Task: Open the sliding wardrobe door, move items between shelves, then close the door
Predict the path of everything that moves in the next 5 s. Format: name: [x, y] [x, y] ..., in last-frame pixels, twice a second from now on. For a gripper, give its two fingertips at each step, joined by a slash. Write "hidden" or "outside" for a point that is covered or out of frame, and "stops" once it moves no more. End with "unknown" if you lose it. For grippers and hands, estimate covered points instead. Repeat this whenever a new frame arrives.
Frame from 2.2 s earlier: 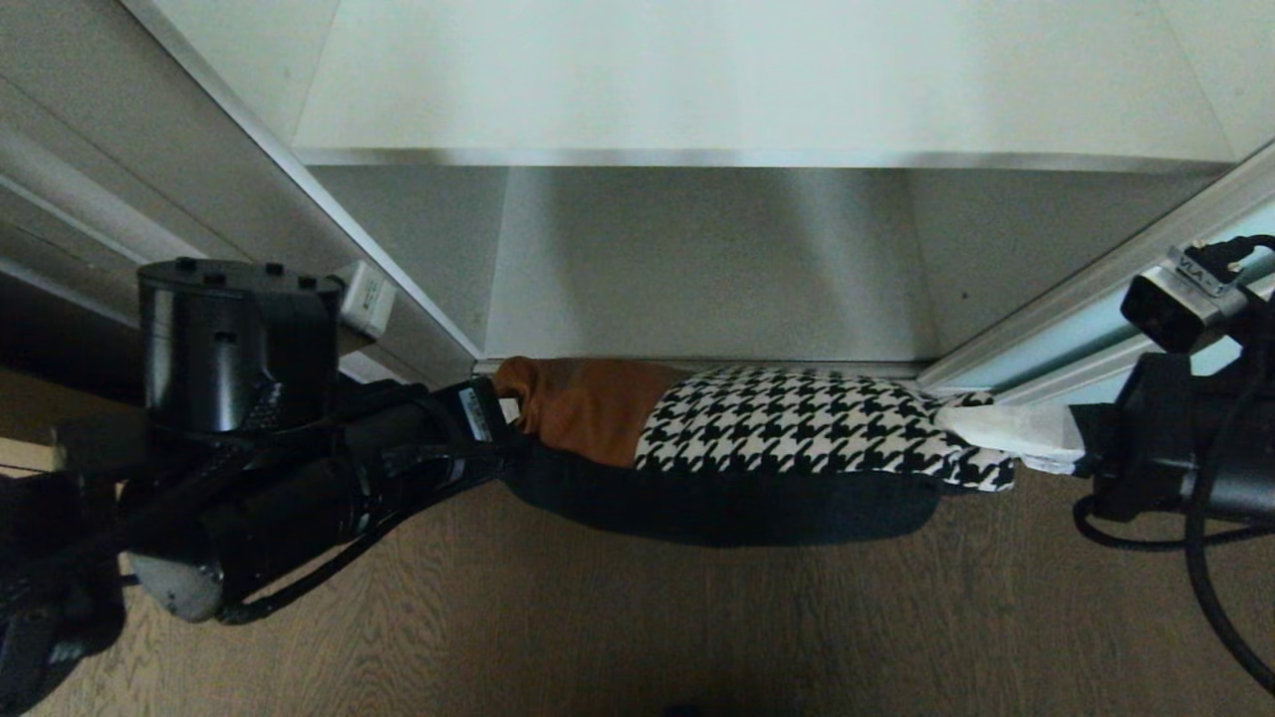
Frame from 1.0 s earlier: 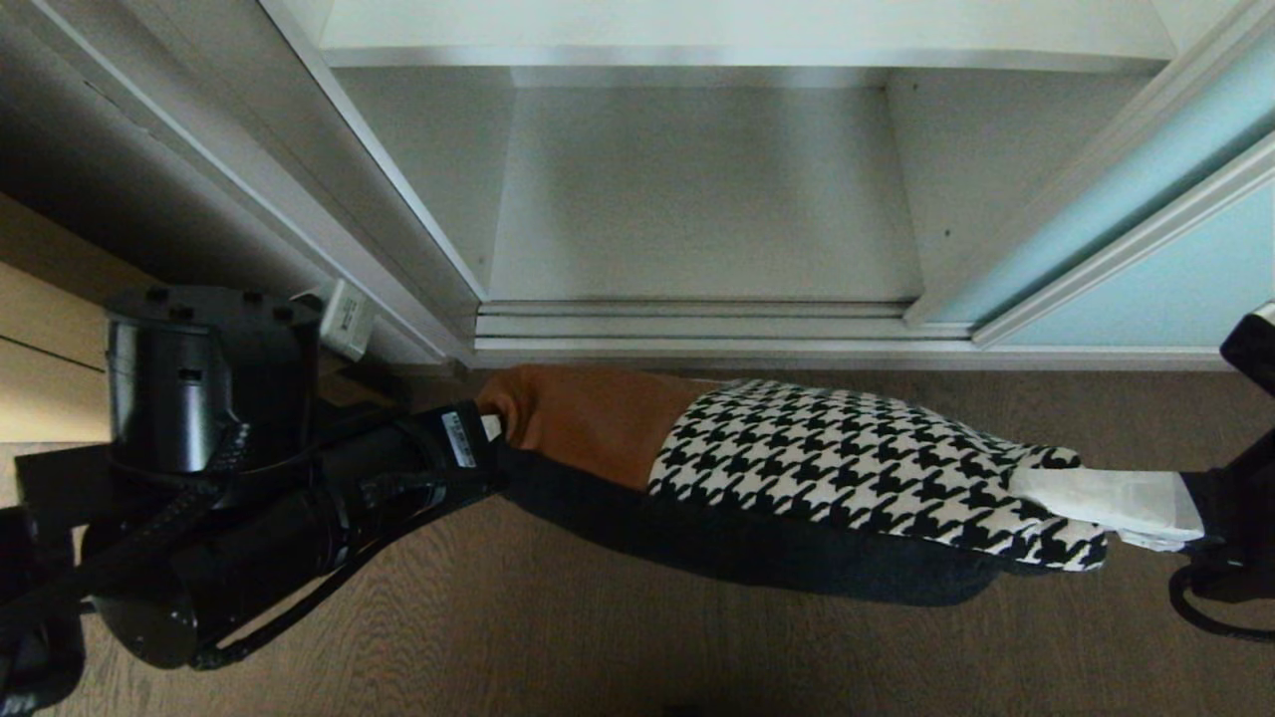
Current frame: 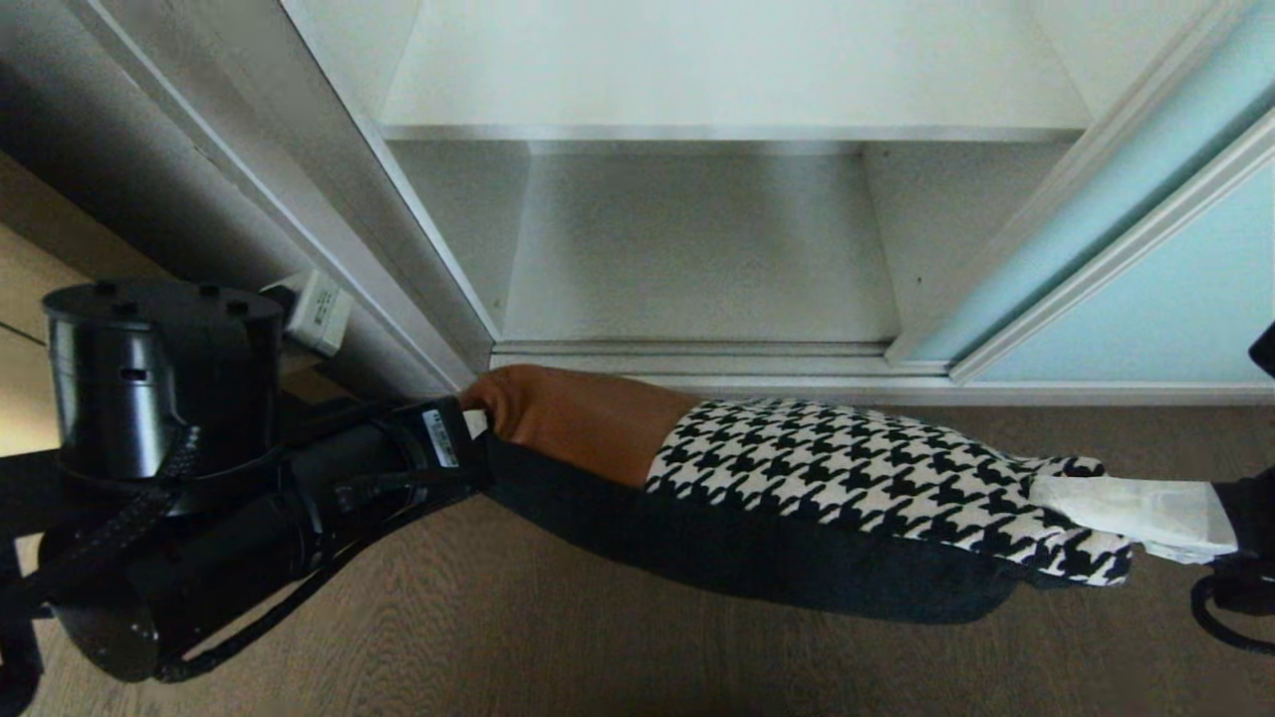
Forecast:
brown and houndstooth patchwork cushion: [785, 496] [777, 502] [768, 509] [766, 517] [764, 529] [762, 543] stops
robot's left gripper: [472, 413]/[475, 413] [466, 401]/[468, 400] [463, 392]/[466, 391] [463, 399]/[466, 398] [466, 401]/[469, 401] [470, 408]/[472, 407] [462, 395]/[464, 394] [454, 384]/[456, 383] [452, 385]/[455, 384] [452, 391]/[455, 390] [458, 408]/[460, 408]
robot's right gripper: [1044, 474]/[1043, 475] [1051, 484]/[1050, 485] [1040, 484]/[1039, 486] [1026, 486]/[1025, 488] [1020, 494]/[1019, 495] [1017, 497]/[1016, 499] [1019, 502]/[1018, 503] [1027, 503]/[1027, 505] [1031, 502]/[1031, 503] [1029, 493]/[1029, 494] [1019, 494]/[1019, 495]

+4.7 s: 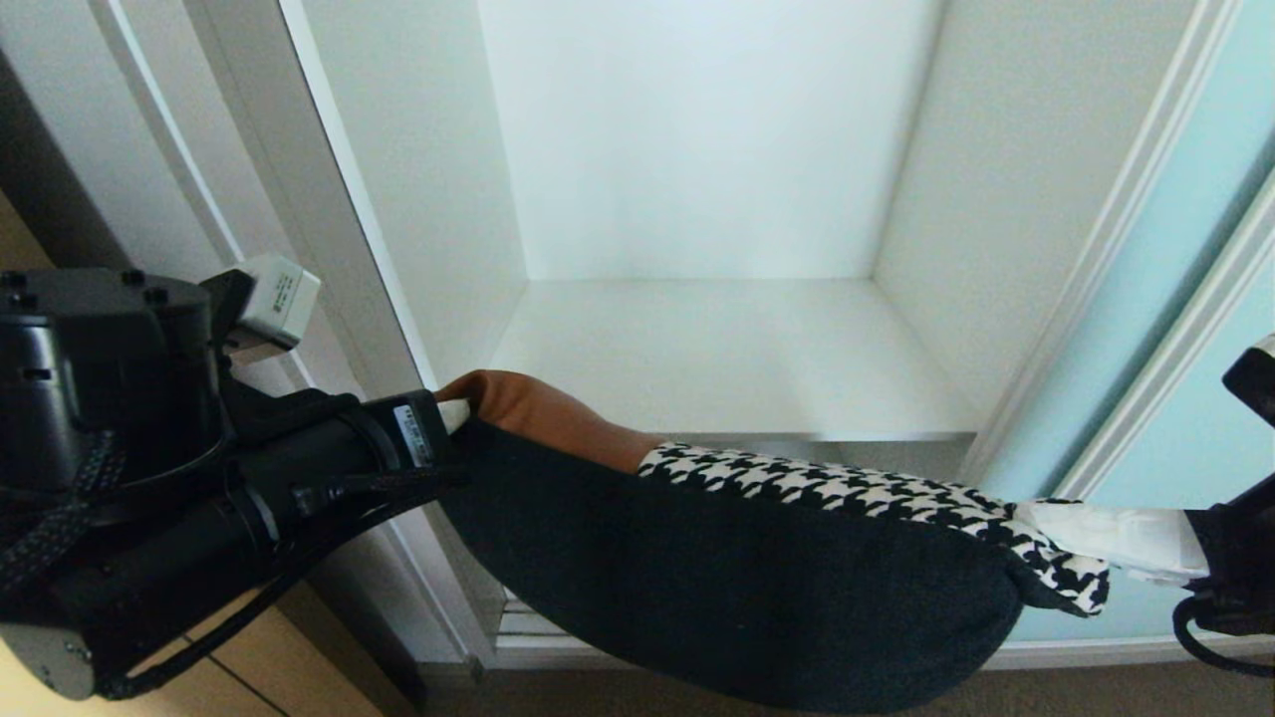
brown and houndstooth patchwork cushion: [757, 554] [755, 541] [736, 477] [720, 390] [715, 314] [707, 269] [693, 291] [693, 248] [708, 297] [714, 353] [717, 322]
robot's left gripper: [455, 400]/[457, 399] [464, 411]/[466, 411] [477, 342]/[479, 341] [497, 255]/[499, 254] [498, 151]/[500, 150] [502, 156]/[504, 155] [502, 184]/[504, 183] [486, 101]/[488, 100] [520, 204]/[522, 203] [542, 318]/[543, 318] [538, 255]/[539, 255]
robot's right gripper: [1023, 495]/[1022, 496] [1012, 477]/[1011, 478] [987, 357]/[987, 360] [956, 248]/[957, 251] [959, 136]/[959, 139] [902, 132]/[902, 135] [854, 170]/[855, 172] [899, 73]/[899, 75] [882, 176]/[883, 178] [865, 288]/[866, 289] [878, 229]/[879, 230]

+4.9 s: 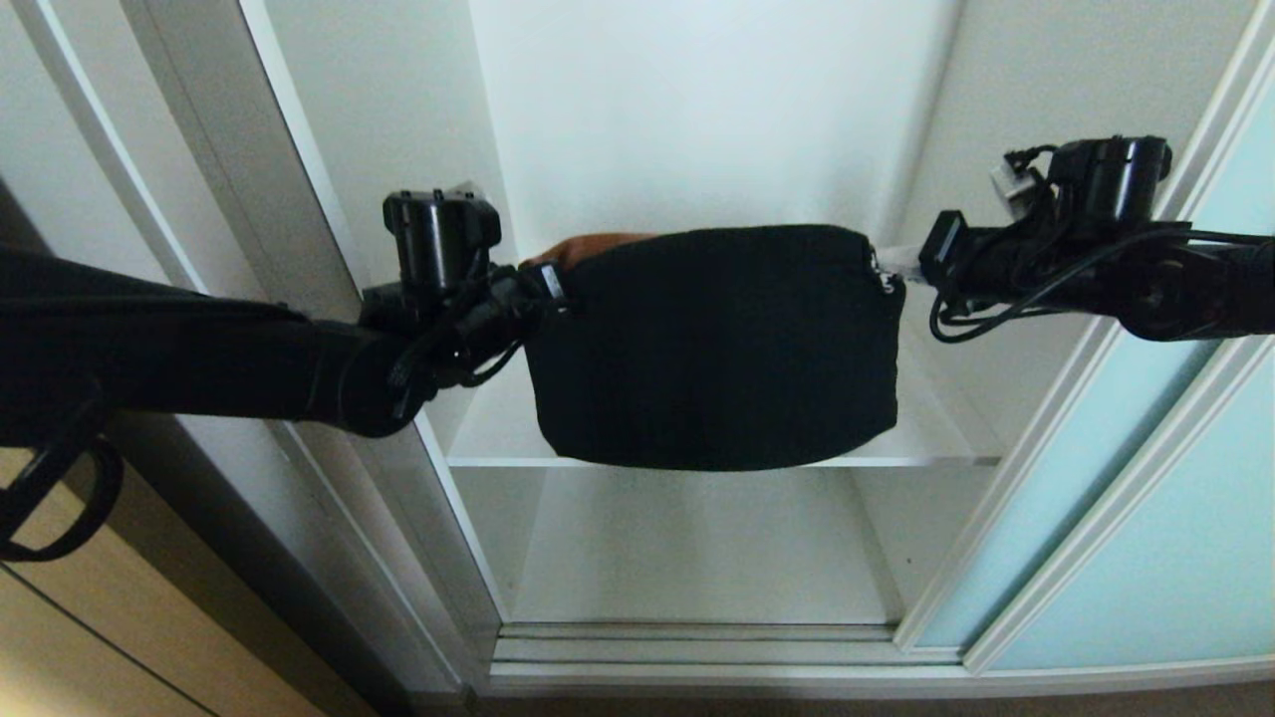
brown and houndstooth patchwork cushion: [717, 347] [713, 182] [717, 279] [725, 340] [732, 402] [737, 414] [734, 355] [729, 336] [723, 324] [731, 340] [731, 351]
robot's left gripper: [540, 281]/[542, 280] [497, 46]/[499, 45] [539, 178]/[541, 178] [545, 325]/[546, 325] [551, 363]/[552, 362] [549, 360]/[550, 359] [502, 272]/[504, 271] [461, 200]/[463, 199] [447, 151]/[449, 150] [467, 218]/[469, 217] [466, 172]/[468, 170]
robot's right gripper: [876, 251]/[877, 252] [936, 1]/[937, 4] [879, 141]/[880, 142] [839, 297]/[840, 298] [854, 335]/[855, 336] [883, 326]/[884, 327] [952, 218]/[952, 220] [1009, 149]/[1009, 152] [1037, 145]/[1037, 148] [1034, 199]/[1034, 202] [1015, 238]/[1016, 240]

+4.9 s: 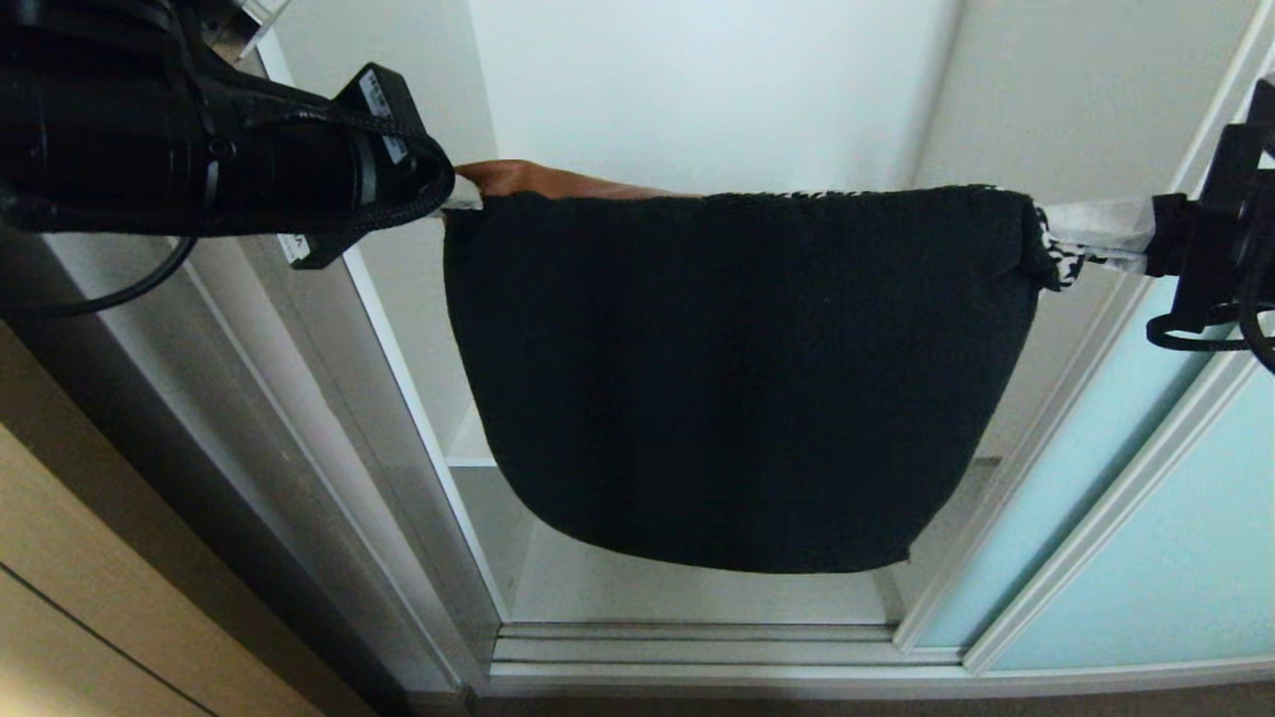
brown and houndstooth patchwork cushion: [737, 366] [714, 307] [699, 255] [698, 256] [689, 295] [706, 272] [709, 316] [713, 374] [710, 365] [703, 338] [698, 335]
robot's left gripper: [465, 192]/[467, 191] [495, 120]/[497, 118] [527, 40]/[529, 38] [530, 92]/[532, 91] [535, 196]/[536, 195] [522, 176]/[524, 175] [529, 254]/[531, 253] [537, 361]/[539, 360] [543, 419]/[544, 418] [543, 387]/[545, 386] [555, 395]/[556, 395]
robot's right gripper: [1029, 208]/[1029, 211] [980, 267]/[981, 269] [945, 173]/[945, 175] [905, 150]/[905, 151] [859, 204]/[860, 205] [893, 142]/[893, 144] [881, 212]/[881, 214] [880, 322]/[880, 323] [871, 372]/[871, 372] [850, 347]/[851, 349] [822, 357]/[823, 358]

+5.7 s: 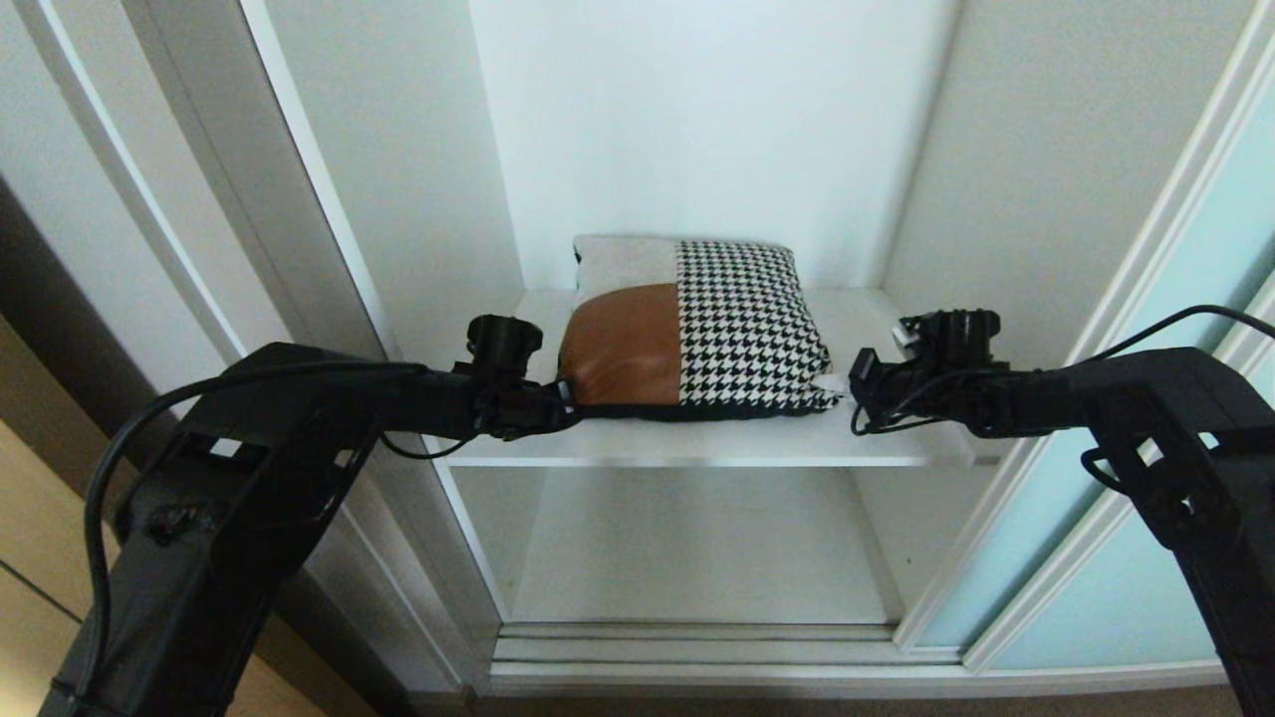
robot's left gripper: [555, 420]/[557, 419] [549, 398]/[550, 398] [551, 399]/[552, 398] [536, 402]/[568, 389] [519, 375]/[572, 352] [481, 338]/[524, 323] [346, 333]/[348, 333] [51, 533]/[54, 533] outside outside outside
robot's right gripper: [817, 377]/[818, 378] [824, 368]/[825, 370] [827, 365]/[828, 366] [822, 359]/[837, 382] [834, 345]/[857, 384] [890, 327]/[905, 360] [1046, 377]/[1047, 378] outside outside outside outside

